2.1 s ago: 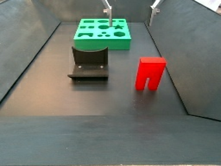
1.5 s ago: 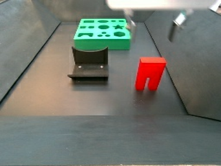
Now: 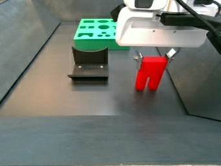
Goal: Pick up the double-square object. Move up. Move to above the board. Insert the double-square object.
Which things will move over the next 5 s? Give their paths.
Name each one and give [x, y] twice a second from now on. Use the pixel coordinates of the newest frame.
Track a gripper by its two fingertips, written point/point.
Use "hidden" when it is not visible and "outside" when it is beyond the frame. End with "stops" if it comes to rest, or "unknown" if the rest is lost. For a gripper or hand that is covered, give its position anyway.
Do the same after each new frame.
red double-square peg: [151, 73] [150, 72] [152, 67] [155, 54] [160, 33] [166, 12] [169, 3] hidden hidden hidden hidden
gripper: [144, 68]/[157, 68] [144, 68]/[156, 68] [145, 66]/[158, 65] [147, 50]/[161, 50] [152, 28]/[167, 29] [159, 2]/[176, 4] outside outside outside outside outside

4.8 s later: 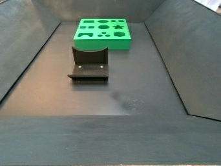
red double-square peg: hidden hidden hidden hidden [106, 0] [101, 1] [94, 2] [88, 4] [84, 9] [85, 14] [88, 16]
gripper: outside outside outside outside outside outside outside outside [78, 3]/[87, 4] [79, 9]/[88, 10] [84, 11]/[92, 12]

